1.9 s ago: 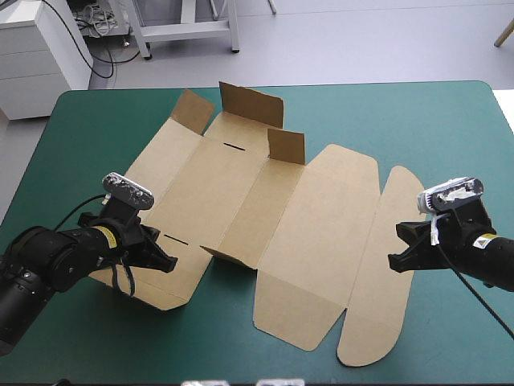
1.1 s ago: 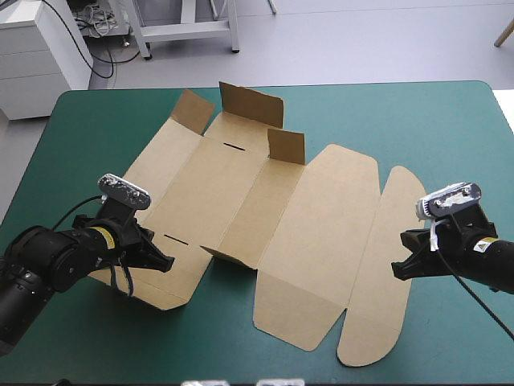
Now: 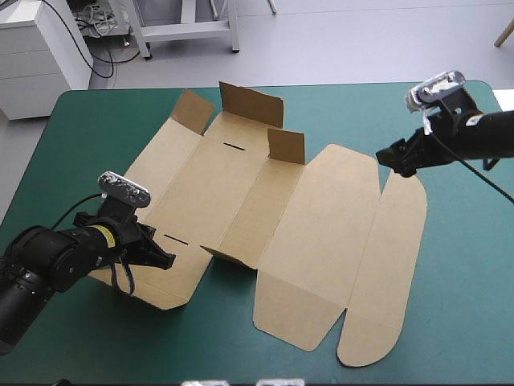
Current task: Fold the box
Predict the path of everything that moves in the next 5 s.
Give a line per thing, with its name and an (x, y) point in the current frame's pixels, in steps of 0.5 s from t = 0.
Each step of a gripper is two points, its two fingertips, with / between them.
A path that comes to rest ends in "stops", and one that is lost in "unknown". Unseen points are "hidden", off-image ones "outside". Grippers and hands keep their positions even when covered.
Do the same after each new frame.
brown cardboard box: (267, 224) (267, 224) (267, 224) (267, 224) (267, 224) (267, 221) (266, 221) (264, 223) (263, 226) (262, 235) (261, 242)
left gripper: (149, 228)/(155, 234) (149, 228)/(155, 234) (149, 228)/(155, 234) (149, 228)/(155, 234) (150, 228)/(156, 235) (150, 228)/(156, 235) (151, 225)/(156, 231) (151, 219)/(156, 225) (152, 213)/(157, 219) stops
right gripper: (377, 157)/(394, 153) (323, 139)/(341, 141) (295, 135)/(312, 137) (285, 146)/(302, 141) (281, 153)/(296, 144) (281, 153)/(290, 147) (279, 152)/(283, 147) (273, 151)/(277, 147) (268, 150)/(271, 147) (259, 161)/(263, 157) (252, 168)/(258, 161)

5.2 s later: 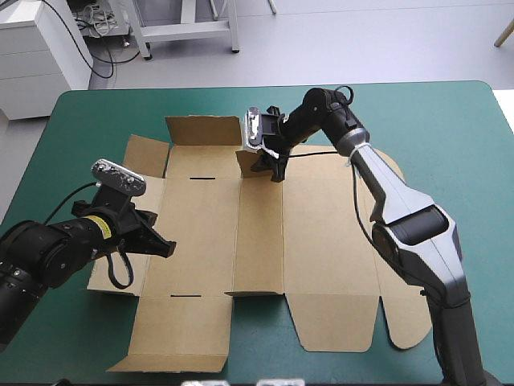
left gripper: (152, 213)/(157, 219) (152, 212)/(157, 218) (152, 212)/(157, 217) (152, 211)/(157, 217) (153, 211)/(157, 216) (158, 211)/(163, 216) (169, 201)/(173, 206) (103, 173)/(104, 183) (73, 181)/(67, 190) (81, 202)/(66, 208) (103, 224)/(75, 240)
right gripper: (251, 169)/(260, 156) (271, 150)/(277, 138) (312, 163)/(320, 153) (356, 182)/(369, 174) (401, 202)/(418, 196) (426, 253)/(442, 248) (432, 286)/(449, 281) (434, 285)/(451, 281) (435, 282)/(452, 277) stops

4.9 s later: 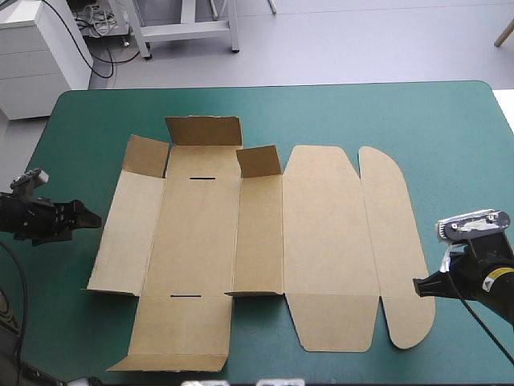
brown cardboard box: (261, 242) (261, 242) (261, 242) (262, 242) (263, 242) (263, 242) (265, 241) (271, 234) (268, 245) (277, 256) (279, 268)
left gripper: (101, 221)/(73, 236) (111, 236)/(84, 252) (135, 245)/(105, 257) (138, 245)/(113, 255) (141, 245)/(121, 254) (142, 247)/(129, 252) (141, 242)/(137, 245) (152, 211)/(149, 214) (181, 155)/(180, 159) (211, 156)/(212, 162) (229, 167)/(229, 173)
right gripper: (434, 281)/(451, 276) (434, 281)/(451, 276) (434, 281)/(451, 276) (434, 281)/(451, 276) (434, 281)/(451, 276) (434, 281)/(451, 276) (434, 281)/(451, 276) (434, 281)/(451, 276) (438, 279)/(454, 274) (439, 277)/(455, 272) (448, 259)/(464, 255)

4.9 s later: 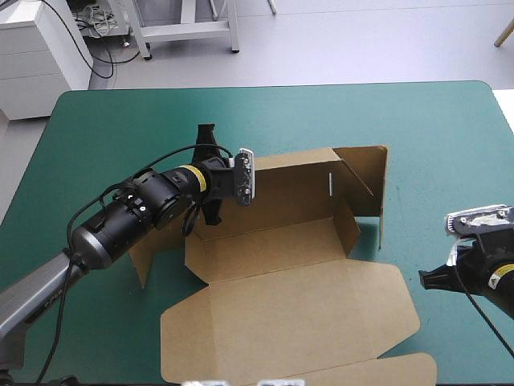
brown cardboard box: (279, 268) (279, 269) (278, 266) (273, 267) (272, 268) (272, 268) (272, 268) (272, 268) (272, 268) (268, 270) (267, 271)
left gripper: (227, 167)/(227, 173) (238, 167)/(238, 173) (253, 163)/(251, 168) (245, 172)/(244, 177) stops
right gripper: (446, 265)/(462, 260) (458, 237)/(475, 236) (459, 223)/(478, 222) (448, 183)/(471, 185) (416, 133)/(438, 129) (390, 115)/(396, 109) (371, 121)/(377, 117) (359, 129)/(368, 127) (361, 156)/(370, 156) (360, 190)/(373, 195) (356, 213)/(372, 222)

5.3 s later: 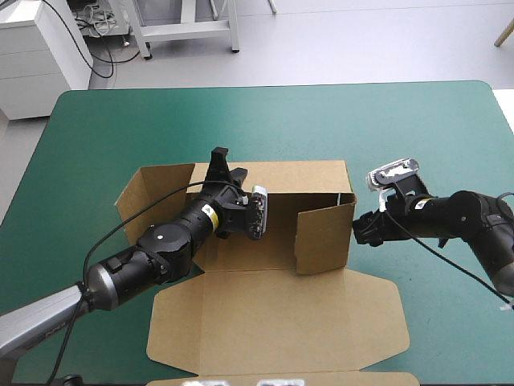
brown cardboard box: (267, 271) (266, 271) (265, 272) (274, 272) (289, 273) (302, 272) (306, 269) stops
left gripper: (247, 173)/(246, 179) (247, 173)/(246, 179) (247, 173)/(246, 179) (257, 170)/(256, 185) (273, 165)/(273, 197) (294, 174)/(295, 218) (308, 207)/(306, 253) (271, 198)/(273, 243) (193, 150)/(209, 185) (115, 142)/(135, 159) (88, 167)/(109, 177)
right gripper: (354, 225)/(371, 236) (346, 221)/(364, 228) (338, 218)/(356, 220) (338, 213)/(354, 213) (346, 206)/(356, 205) (354, 201)/(359, 199) (360, 199)/(365, 198) (360, 199)/(365, 198) (360, 200)/(365, 198) (360, 200)/(365, 199) (357, 192)/(362, 191)

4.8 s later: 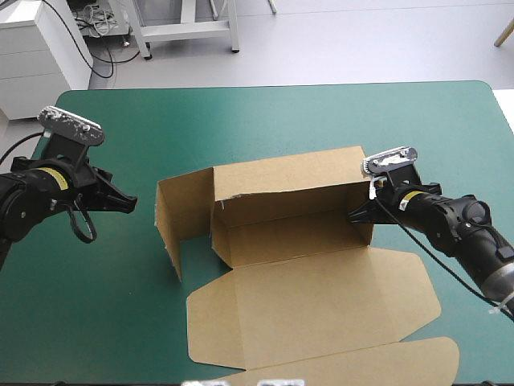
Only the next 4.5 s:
brown cardboard box: (306, 269) (304, 261) (302, 252) (295, 249) (293, 249) (293, 249) (293, 249) (293, 249) (301, 244) (310, 238)
right gripper: (360, 200)/(365, 199) (352, 181)/(358, 179) (345, 161)/(351, 160) (336, 156)/(344, 154) (342, 150)/(359, 147) (341, 157)/(360, 153) (332, 175)/(354, 171) (338, 176)/(347, 174) (347, 166)/(354, 164) (357, 154)/(363, 152)

